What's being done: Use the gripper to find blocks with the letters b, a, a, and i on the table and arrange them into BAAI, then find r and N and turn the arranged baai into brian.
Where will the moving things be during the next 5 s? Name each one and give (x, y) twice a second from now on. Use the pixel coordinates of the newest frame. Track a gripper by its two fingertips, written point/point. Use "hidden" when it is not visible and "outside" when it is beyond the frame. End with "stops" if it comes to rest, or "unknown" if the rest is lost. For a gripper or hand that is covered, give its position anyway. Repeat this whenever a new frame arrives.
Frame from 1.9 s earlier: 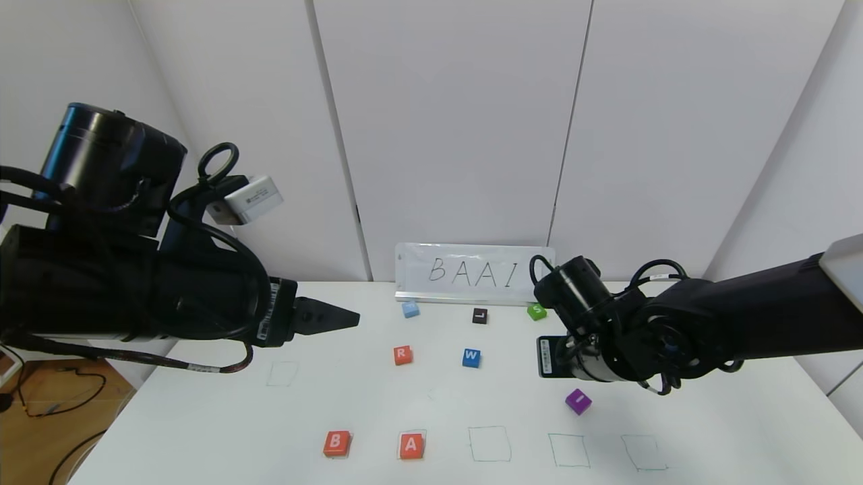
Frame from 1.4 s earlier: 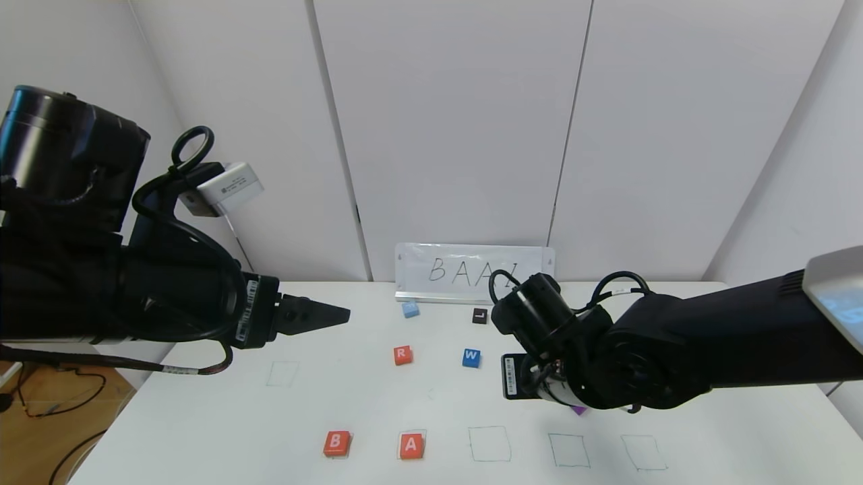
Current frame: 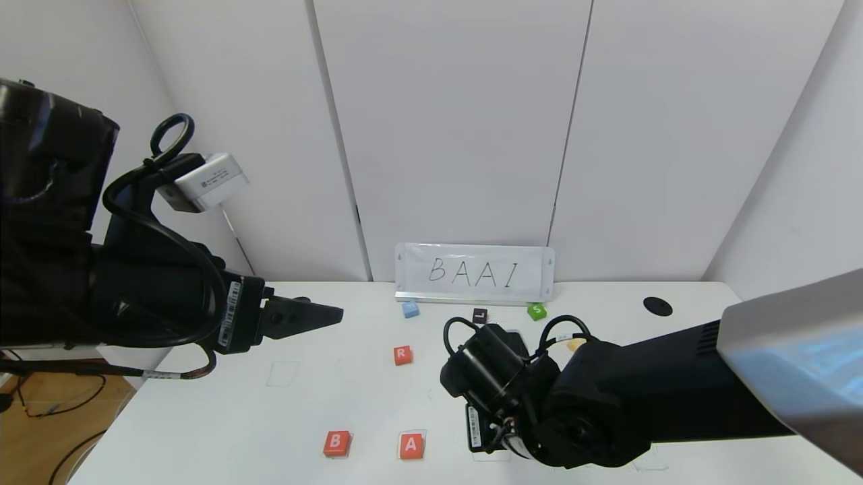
robot's right gripper: (490, 426)/(509, 425) (485, 441)/(504, 439) (483, 446)/(502, 445) (486, 442)/(504, 442) (485, 443)/(504, 443) (485, 445)/(504, 444) (476, 445)/(514, 445) (471, 430)/(526, 431) (494, 391)/(553, 401) (521, 407)/(585, 406) (566, 407)/(619, 390)

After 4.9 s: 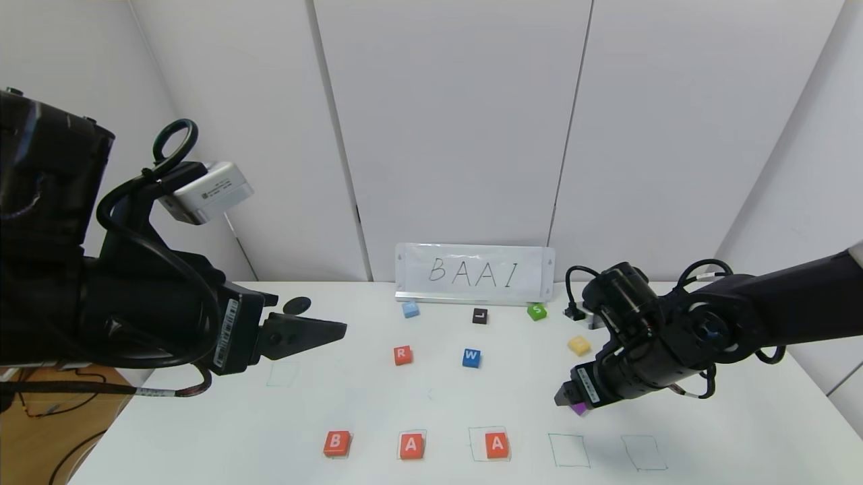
purple I block: (577, 401) (577, 401) (577, 401) (577, 401) (577, 402) (577, 402) (576, 402) (578, 404) (589, 410) (584, 422) (580, 430)
robot's left gripper: (274, 305)/(342, 330) (273, 306)/(341, 330) (273, 306)/(341, 330) (274, 307)/(341, 332) (274, 308)/(341, 334) (274, 308)/(341, 334) (274, 308)/(341, 336) (275, 312)/(342, 340) (279, 315)/(345, 346) stops
robot's right gripper: (560, 407)/(616, 394) (573, 418)/(614, 389) (571, 420)/(607, 388) (568, 427)/(603, 391) (563, 428)/(598, 392) (571, 421)/(589, 403) (575, 418)/(585, 408) (576, 415)/(585, 404) (593, 429)/(597, 413) (590, 442)/(589, 422) (587, 449)/(584, 429)

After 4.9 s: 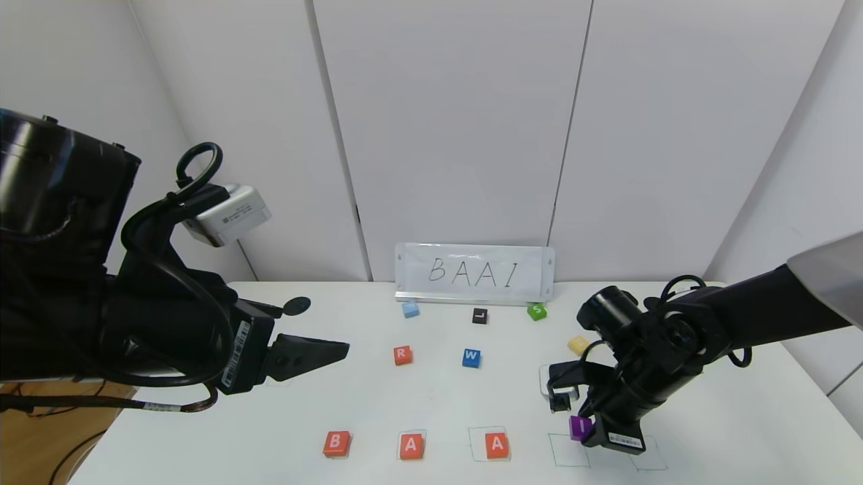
purple I block: (581, 428) (572, 438) (569, 445) stops
robot's left gripper: (278, 318)/(344, 350) (279, 319)/(343, 353) (279, 322)/(344, 357) (280, 323)/(344, 359) (282, 327)/(346, 366) (290, 325)/(352, 363) (277, 322)/(343, 353) (166, 298)/(246, 309) (42, 288)/(138, 305) outside outside
robot's right gripper: (589, 447)/(585, 427) (578, 457)/(575, 437) (576, 465)/(572, 445) (577, 473)/(572, 444) (582, 484)/(571, 428) (564, 449)/(579, 395) (576, 381)/(627, 357) (681, 296)/(758, 286) outside outside outside

